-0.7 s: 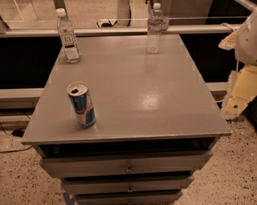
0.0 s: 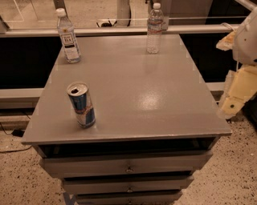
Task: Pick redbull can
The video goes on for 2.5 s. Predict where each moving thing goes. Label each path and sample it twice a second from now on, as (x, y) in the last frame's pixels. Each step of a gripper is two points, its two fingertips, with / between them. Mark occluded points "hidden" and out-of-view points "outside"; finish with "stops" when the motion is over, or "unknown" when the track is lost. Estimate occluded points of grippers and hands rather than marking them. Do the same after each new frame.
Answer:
robot gripper: (220, 115)/(217, 46) (184, 118)/(187, 60) (139, 121)/(148, 74) (111, 127)/(122, 79) (82, 133)/(97, 83) (65, 125)/(81, 89)

